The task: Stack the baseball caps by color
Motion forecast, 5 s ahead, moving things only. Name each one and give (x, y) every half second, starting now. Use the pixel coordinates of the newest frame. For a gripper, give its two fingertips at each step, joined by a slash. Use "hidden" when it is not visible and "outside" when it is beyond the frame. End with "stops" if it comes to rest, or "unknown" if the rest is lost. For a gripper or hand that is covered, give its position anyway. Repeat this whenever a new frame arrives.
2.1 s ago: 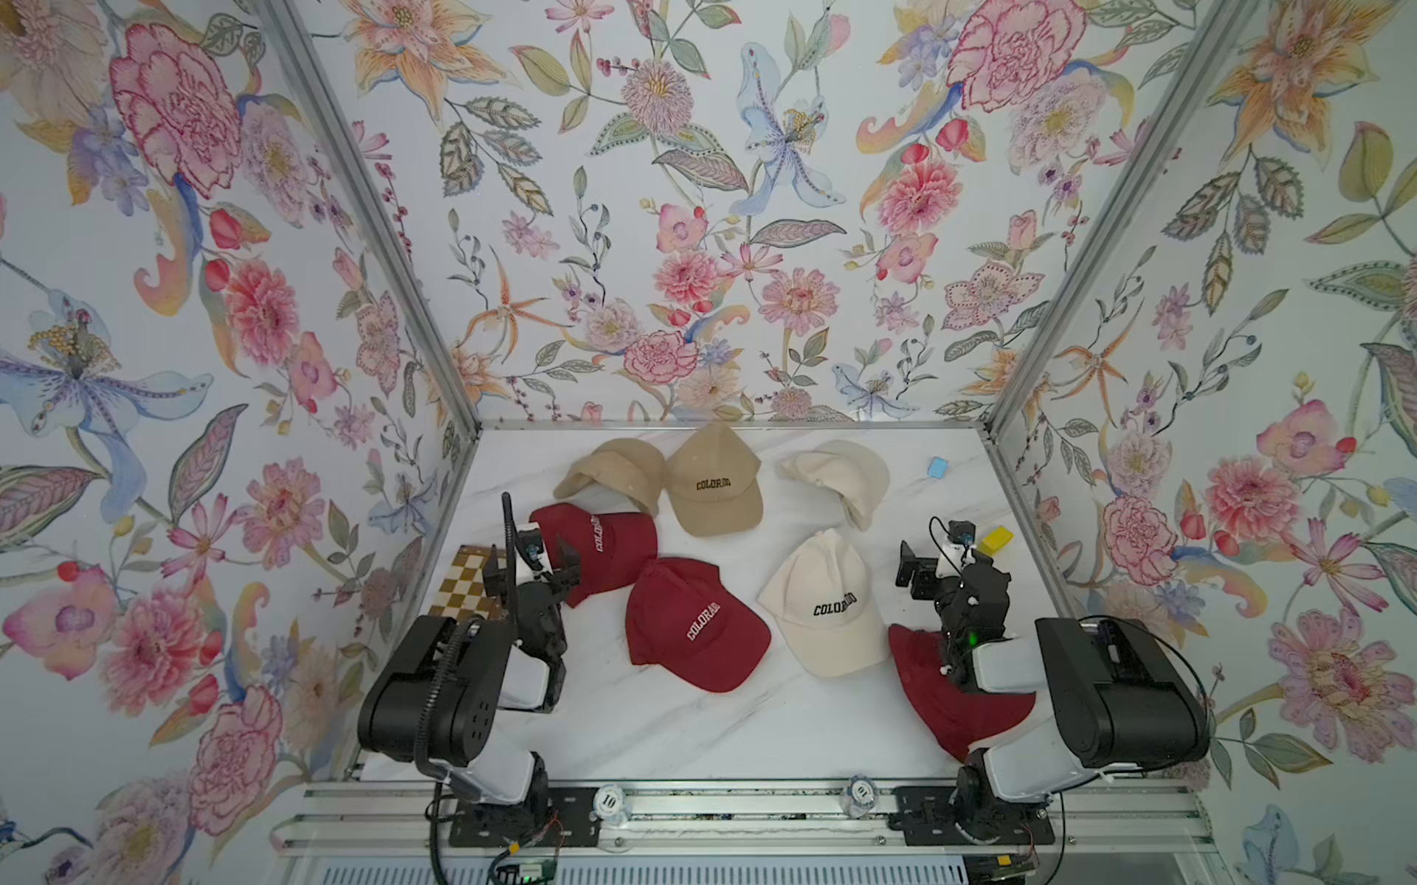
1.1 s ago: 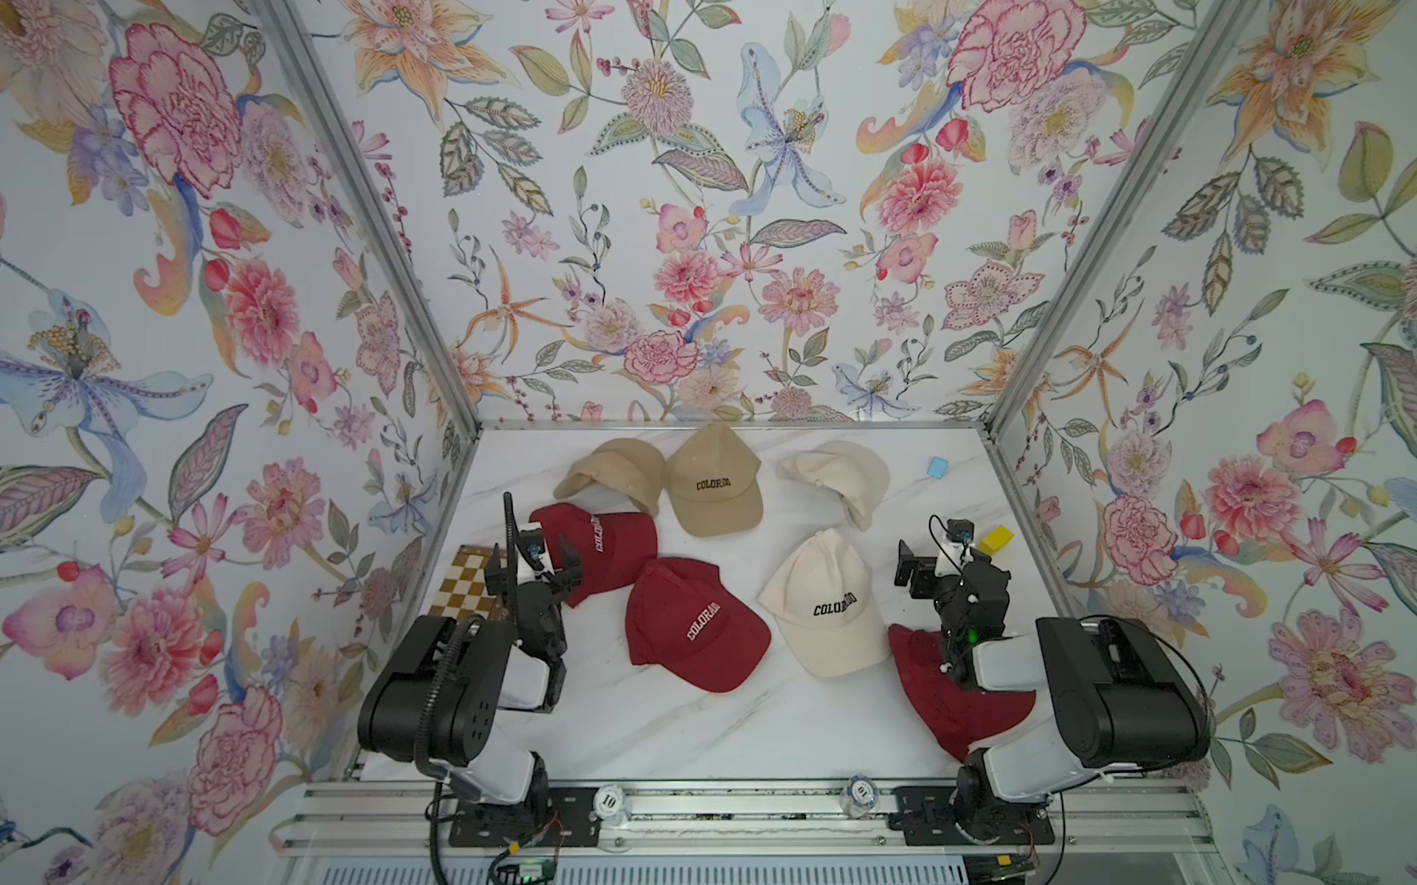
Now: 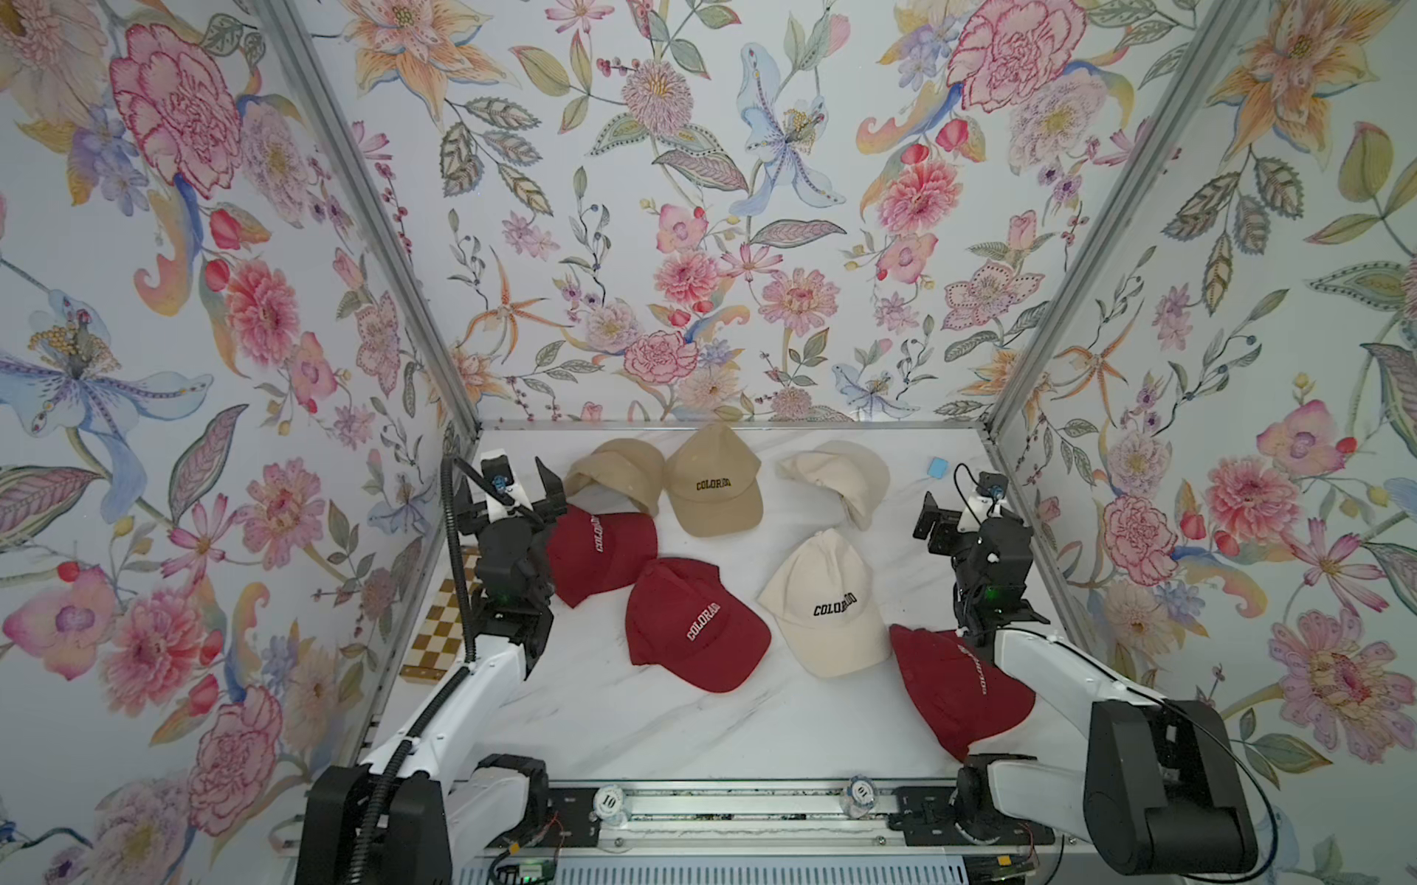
cream baseball cap: (824, 602) (824, 602) (824, 602) (822, 598) (820, 595) (819, 592) (819, 589) (821, 570) (830, 487) (813, 480) (812, 467)
robot's left gripper: (471, 477)/(539, 461) (700, 463)/(747, 496) (796, 508)/(828, 553) (803, 515)/(836, 562) (805, 505)/(830, 551) (812, 519)/(827, 558) (801, 531)/(814, 560) (805, 539)/(806, 540) (803, 457)/(804, 460) (778, 465)/(780, 467) (761, 449)/(772, 461)
robot's right gripper: (928, 495)/(989, 503) (897, 491)/(957, 493) (906, 502)/(968, 504) (910, 507)/(971, 510) (904, 509)/(964, 511) (897, 512)/(956, 514) (895, 510)/(953, 512) (893, 510)/(950, 514) (864, 502)/(908, 502) (850, 475)/(864, 473) (844, 480)/(845, 480)

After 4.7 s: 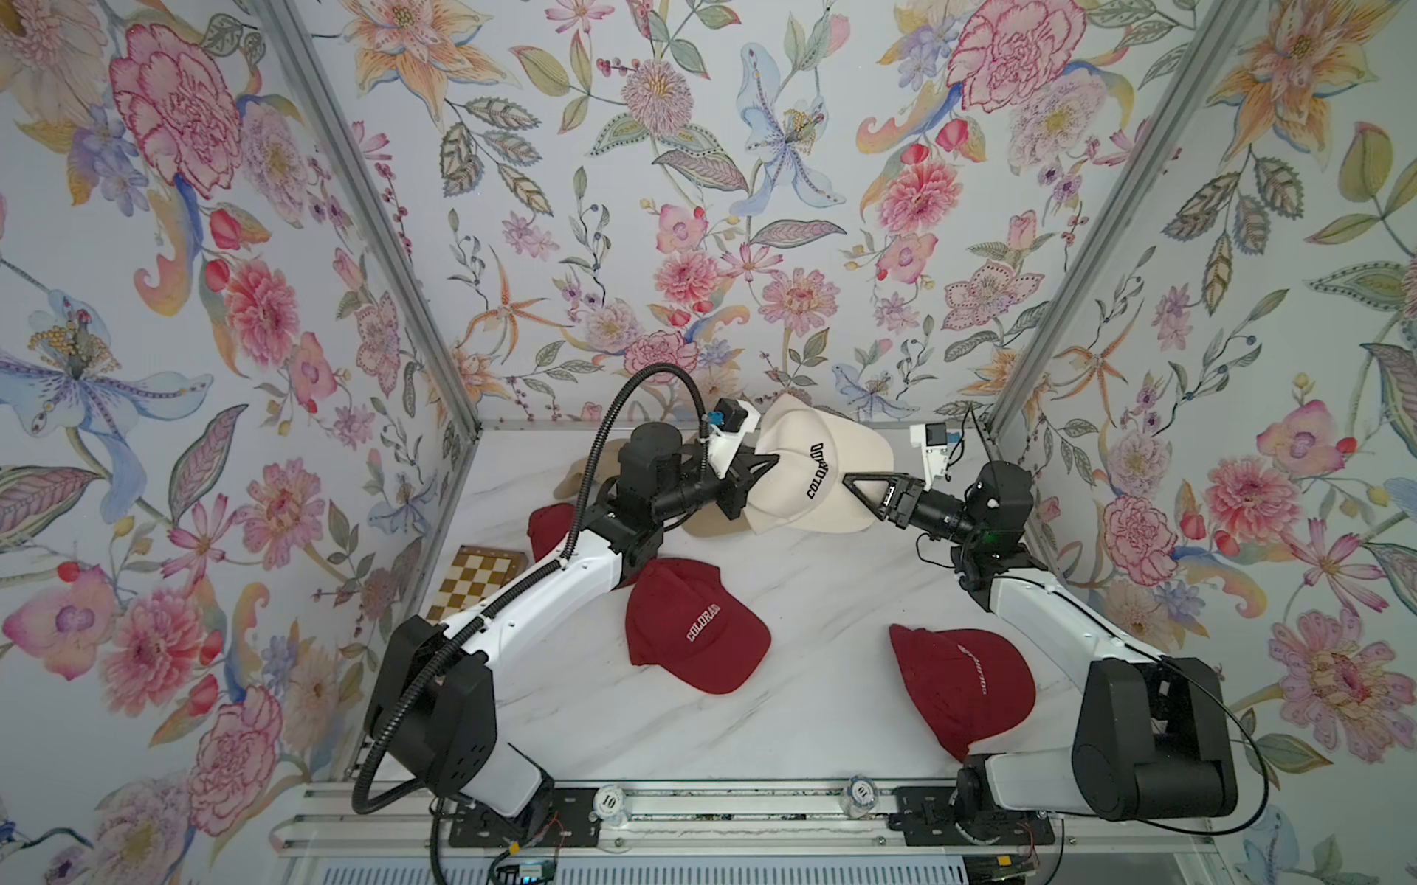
cream baseball cap: (815, 467) (810, 467) (801, 472) (795, 476) (795, 476) (793, 475) (789, 473) (788, 472) (785, 475) (755, 481) (741, 474)
robot's left gripper: (774, 455)/(776, 456) (722, 431)/(756, 463) (719, 447)/(745, 472) (734, 479)/(757, 494) (742, 487)/(763, 500) (756, 480)/(764, 487) (746, 468)/(753, 475) (741, 468)/(744, 471) (737, 477)/(738, 478) (731, 474)/(732, 475) (769, 430)/(770, 431)
robot's right gripper: (845, 478)/(853, 476) (850, 477)/(851, 476) (839, 478)/(840, 477) (834, 488)/(835, 487) (835, 486)/(836, 486) (832, 486)/(833, 485) (829, 484)/(830, 483) (830, 481)/(831, 480) (829, 485)/(829, 485) (831, 486)/(840, 483) (818, 495)/(854, 477)

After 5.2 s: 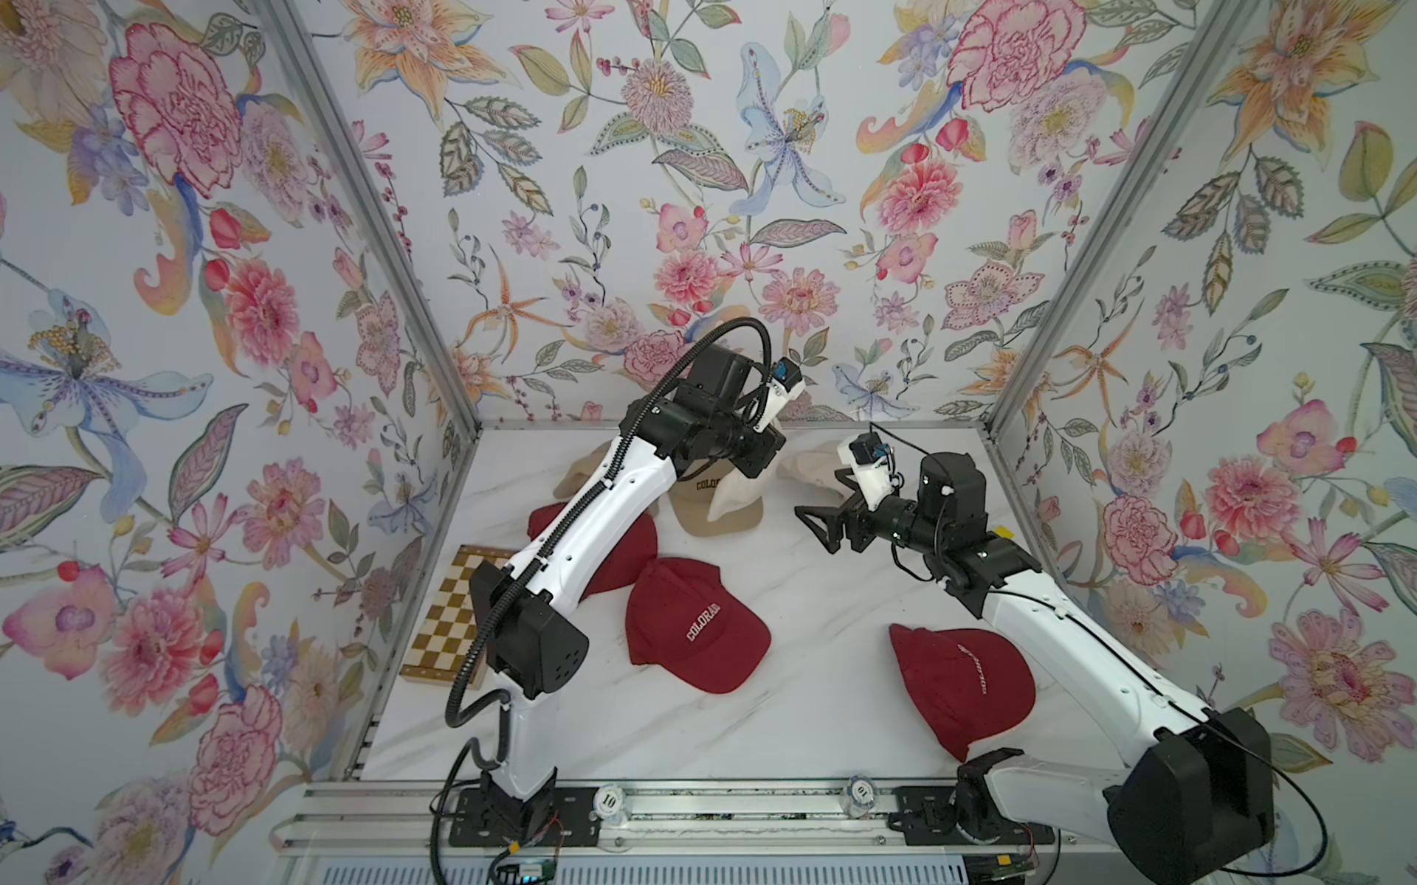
cream baseball cap: (740, 469) (749, 486) (762, 498) (753, 511) (759, 524) (789, 543) (800, 556) stops
robot's left gripper: (774, 441)/(775, 442) (777, 467)/(778, 469) (786, 481)/(787, 483) (784, 480)/(785, 482) (751, 430)/(788, 474) (640, 427)/(701, 452) (645, 457)/(703, 478) (652, 458)/(708, 480) stops
robot's right gripper: (797, 510)/(835, 475) (775, 510)/(812, 465) (760, 499)/(785, 467) (770, 487)/(771, 485) (784, 491)/(786, 489) (821, 502)/(823, 502) (815, 532)/(817, 533) (805, 532)/(810, 533) (798, 493)/(853, 491) (824, 480)/(873, 467) (830, 488)/(873, 476)

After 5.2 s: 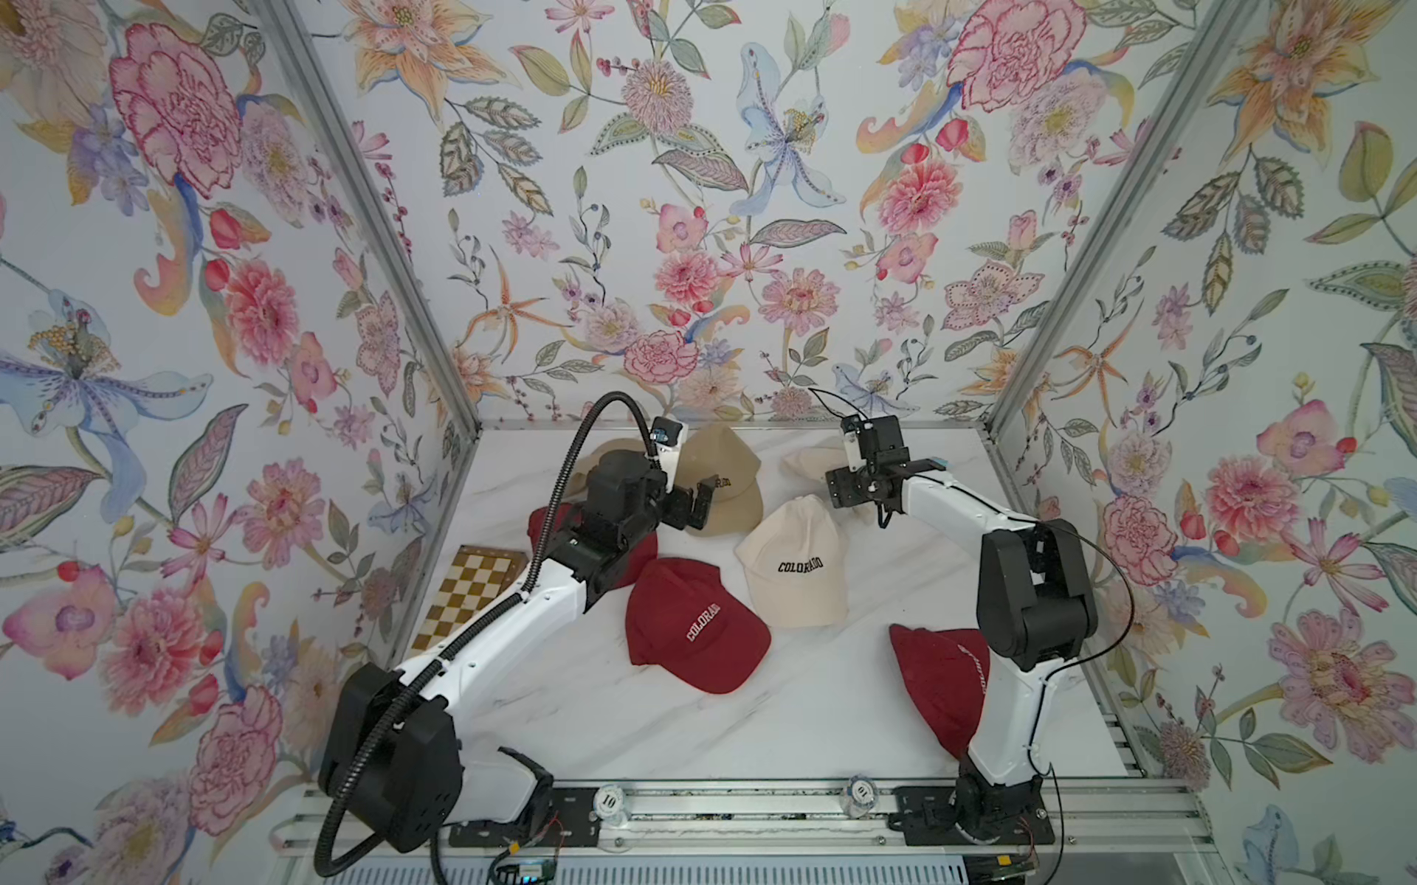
cream baseball cap: (839, 478) (839, 475) (838, 445) (823, 418) (803, 455) (790, 493) (776, 478) (762, 442) stops
robot's left gripper: (661, 456)/(716, 478) (661, 460)/(716, 483) (663, 452)/(719, 470) (719, 432)/(776, 448) (690, 439)/(743, 470) (710, 493)/(747, 511) (729, 484)/(734, 486) (712, 463)/(713, 463) (710, 451)/(711, 451) (707, 445)/(708, 445) (706, 459)/(707, 460)
robot's right gripper: (833, 486)/(873, 475) (846, 492)/(853, 489) (856, 448)/(857, 448) (863, 378)/(865, 378) (840, 435)/(841, 434) (825, 437)/(826, 435) (803, 426)/(804, 425) (816, 420)/(856, 381) (866, 425)/(881, 414) (826, 448)/(831, 448) (830, 443)/(825, 440)

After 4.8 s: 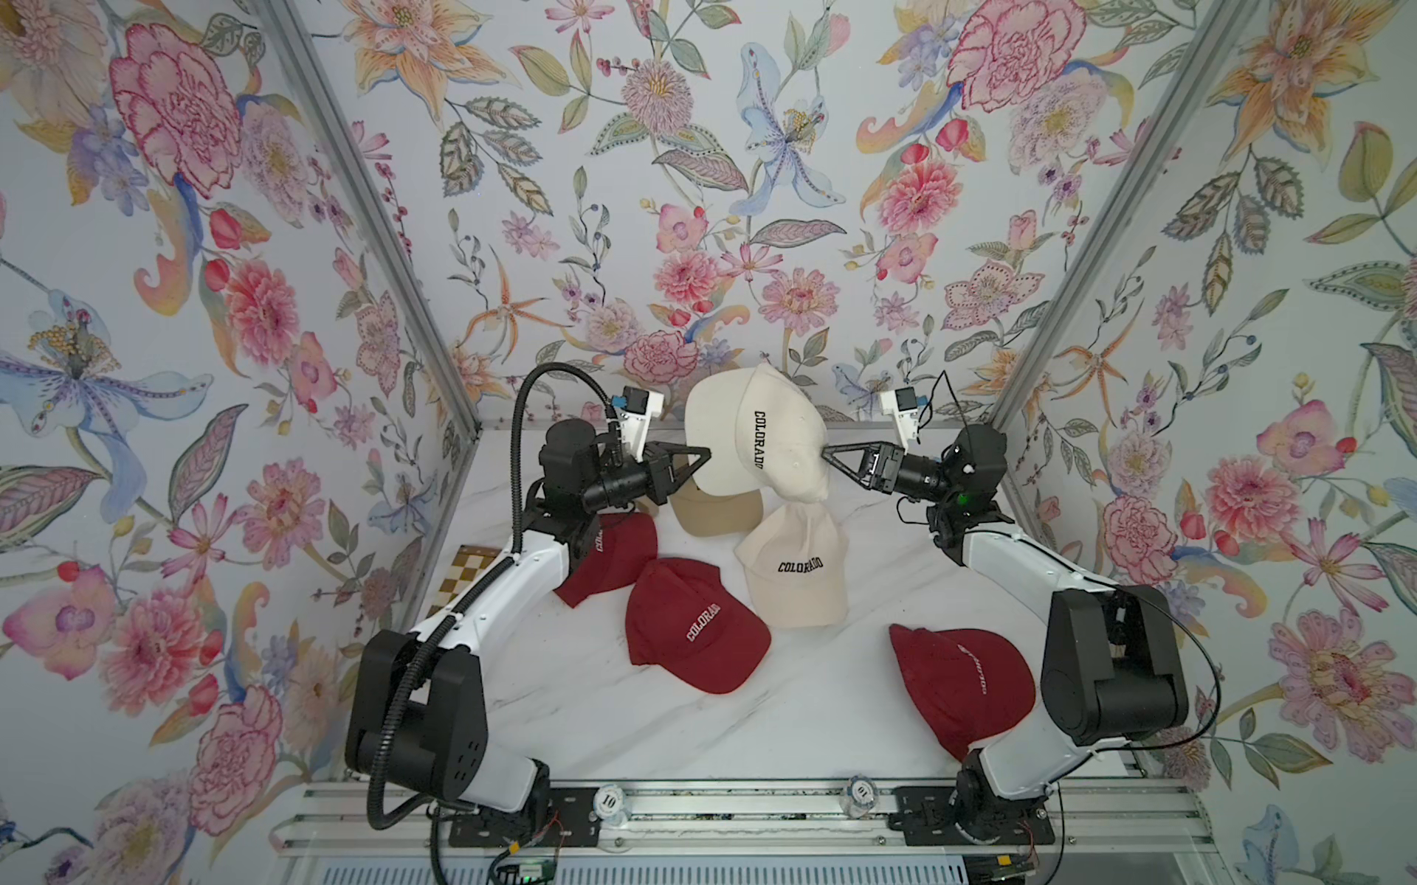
cream baseball cap: (755, 434) (753, 442) (753, 443) (755, 448) (757, 455) (757, 462) (756, 473) (759, 483) (761, 496) (758, 518) (769, 526)
robot's left gripper: (707, 452)/(708, 452) (706, 460)/(707, 461) (706, 461)/(707, 461) (707, 468)/(708, 468) (707, 475)/(708, 475) (707, 478)/(708, 478) (700, 487)/(701, 488) (645, 460)/(692, 479) (724, 447)/(763, 503) (767, 445)/(788, 510) (783, 461)/(795, 521)
robot's right gripper: (824, 452)/(824, 451) (831, 441)/(823, 439) (816, 456)/(813, 457) (827, 450)/(814, 449) (833, 447)/(819, 446) (815, 460)/(815, 460) (812, 456)/(813, 456) (809, 450)/(812, 448) (799, 450)/(801, 448) (790, 468)/(793, 465) (781, 469)/(783, 466)

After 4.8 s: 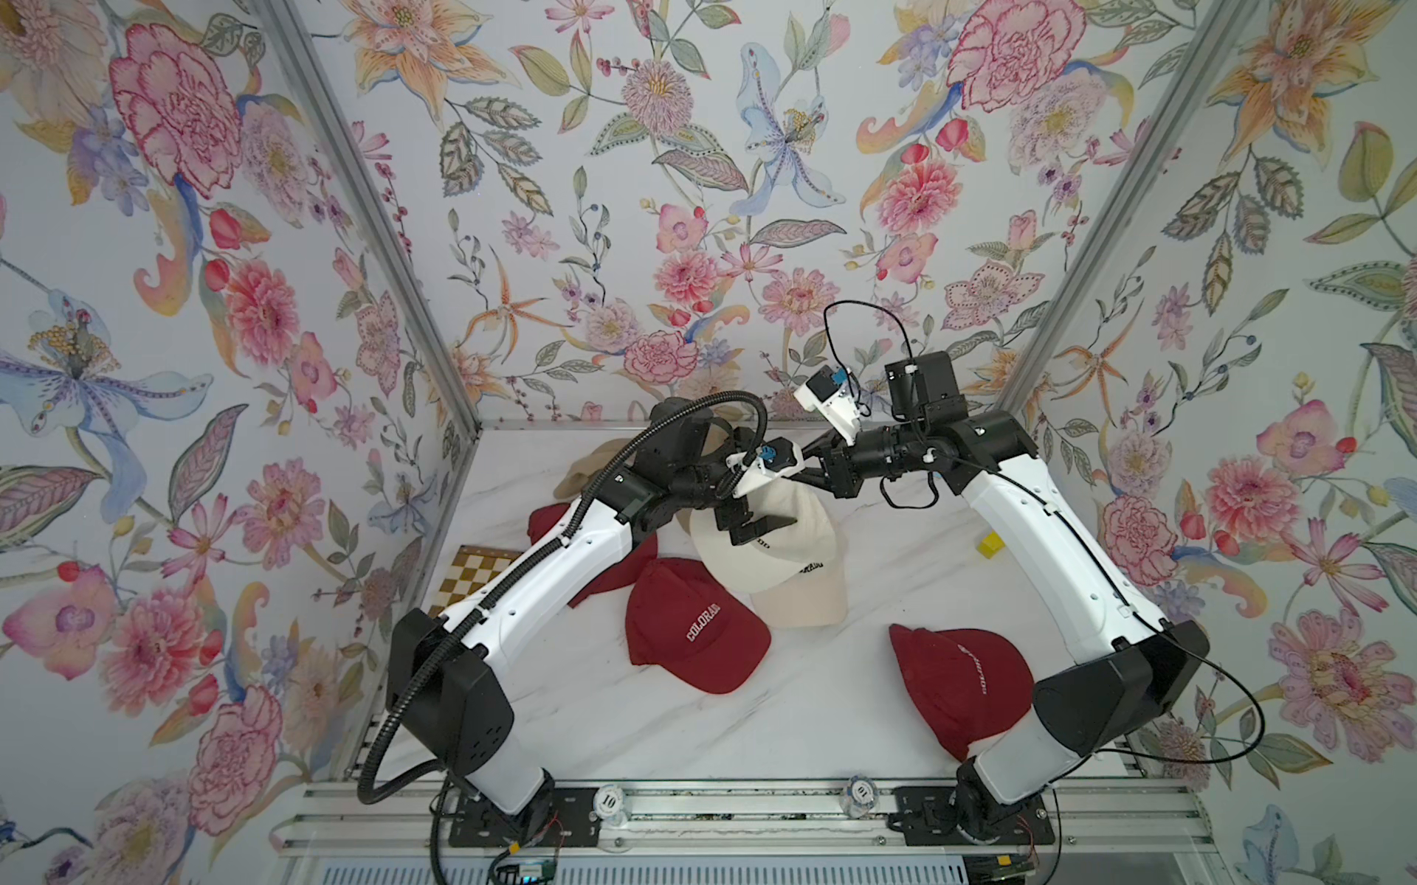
cream baseball cap: (764, 524) (777, 529) (773, 511) (781, 434) (786, 392) (787, 398) (783, 410) (774, 426) (771, 437) (772, 442) (744, 446)
robot's left gripper: (778, 456)/(793, 520) (787, 489)/(789, 499) (767, 468)/(768, 470) (734, 385)/(737, 385) (737, 376)/(738, 376) (736, 393)/(739, 393) (681, 368)/(721, 398) (689, 408)/(717, 447) (699, 425)/(711, 444) (704, 432)/(706, 437) (707, 412)/(711, 417)
robot's right gripper: (782, 471)/(784, 467) (781, 471)/(784, 467) (823, 455)/(855, 438) (828, 479)/(851, 468) (801, 470)/(815, 455) (809, 454)/(809, 454) (819, 457)/(819, 456) (817, 474)/(817, 473) (810, 481)/(811, 481) (813, 481)/(814, 481) (813, 477)/(821, 471)

